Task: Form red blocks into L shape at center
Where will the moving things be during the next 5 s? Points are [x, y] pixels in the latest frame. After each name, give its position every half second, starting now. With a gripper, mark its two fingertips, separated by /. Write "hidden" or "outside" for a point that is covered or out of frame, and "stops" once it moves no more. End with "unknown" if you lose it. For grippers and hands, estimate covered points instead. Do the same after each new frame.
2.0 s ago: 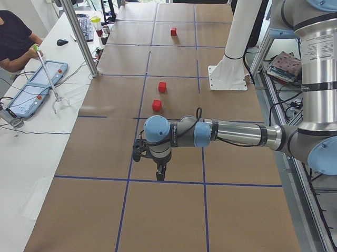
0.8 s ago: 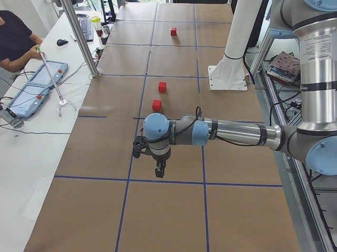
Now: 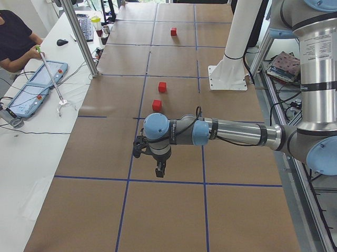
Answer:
red cube: [173, 31] [173, 31] [173, 31] [173, 31] [173, 31] [173, 32] [173, 32] [173, 32] [172, 32] [172, 33] [176, 48]
robot's right gripper: [179, 6]/[179, 2] [180, 7]/[179, 3] [179, 14]/[177, 10] [176, 19]/[175, 15] [174, 23]/[173, 19] [173, 31]/[173, 26] [174, 33]/[173, 29] [174, 35]/[173, 30] [173, 35]/[172, 32] [172, 37]/[171, 34] [175, 53]/[174, 50]

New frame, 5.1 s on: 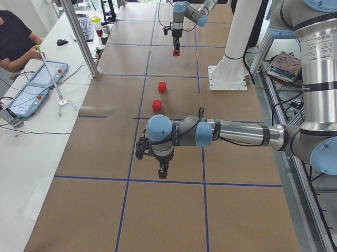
red cube: [176, 52] [176, 60] [176, 67] [176, 72] stops
robot's left gripper: [165, 174]/[168, 156] [165, 175]/[168, 157] [165, 175]/[168, 156] [165, 174]/[168, 156] [165, 174]/[168, 156] [165, 174]/[168, 156] [165, 174]/[168, 156] [165, 174]/[168, 156] [164, 173]/[168, 155] [160, 161]/[165, 144] [156, 129]/[162, 114]
robot's right gripper: [176, 56]/[175, 53] [176, 67]/[175, 63] [175, 73]/[175, 70] [175, 77]/[175, 73] [175, 77]/[176, 73] [176, 78]/[176, 74] [176, 78]/[176, 74] [176, 79]/[176, 72] [174, 72]/[174, 66] [170, 57]/[171, 52] [168, 46]/[170, 41]

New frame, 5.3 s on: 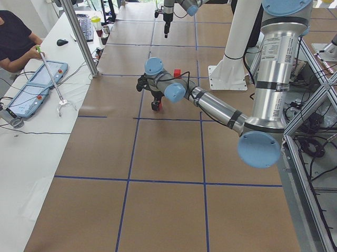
red cube: hidden [162, 87] [162, 87] [162, 87] [161, 85] [160, 83] [163, 79] [168, 74] [169, 74] stops
robot's left gripper: [157, 111]/[163, 98] [165, 91]/[168, 80] [163, 91]/[166, 82] [162, 90]/[164, 82] [162, 90]/[163, 82] [159, 87]/[160, 83] [162, 80]/[163, 75] [167, 76]/[168, 72] [169, 76]/[170, 72] stops
robot's right gripper: [166, 40]/[168, 35] [165, 35]/[168, 30] stops

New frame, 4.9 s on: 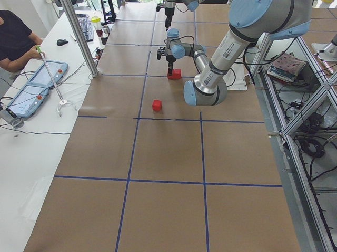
robot's left gripper: [170, 76]/[171, 72] [170, 76]/[171, 71] [170, 76]/[171, 70] [166, 73]/[167, 65] [159, 83]/[161, 74] [150, 96]/[155, 88] [149, 103]/[154, 95] [152, 105]/[156, 96] [153, 108]/[157, 99] [154, 109]/[157, 100] [155, 110]/[157, 102]

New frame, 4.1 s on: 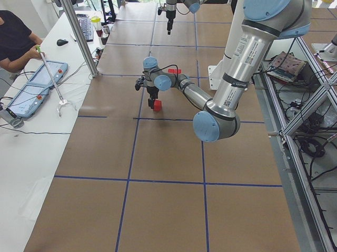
red cube: [157, 106] [157, 105] [156, 104] [159, 97] [163, 89] [168, 80] [169, 79] stops
robot's left gripper: [153, 109]/[156, 99] [154, 109]/[157, 100] [155, 109]/[157, 102] [156, 98]/[155, 92] [166, 85]/[160, 81] [171, 84]/[164, 82] [173, 83]/[166, 82] [174, 81]/[167, 80] stops

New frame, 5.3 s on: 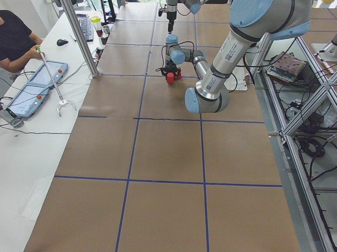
robot's left gripper: [174, 80]/[167, 80] [174, 80]/[167, 80] [177, 79]/[165, 79] [176, 76]/[164, 75] [174, 73]/[162, 70] [167, 84]/[155, 78] [159, 116]/[152, 105] [153, 149]/[153, 134] [153, 180]/[157, 162] [155, 184]/[158, 165] [157, 186]/[159, 167]
robot's right gripper: [170, 38]/[172, 33] [170, 38]/[172, 33] [170, 38]/[172, 33] [170, 38]/[172, 33] [170, 36]/[172, 32] [165, 28]/[167, 24] [160, 20]/[161, 16] [160, 12]/[160, 8] [164, 6]/[163, 3] [167, 6]/[166, 3] [168, 7]/[168, 3]

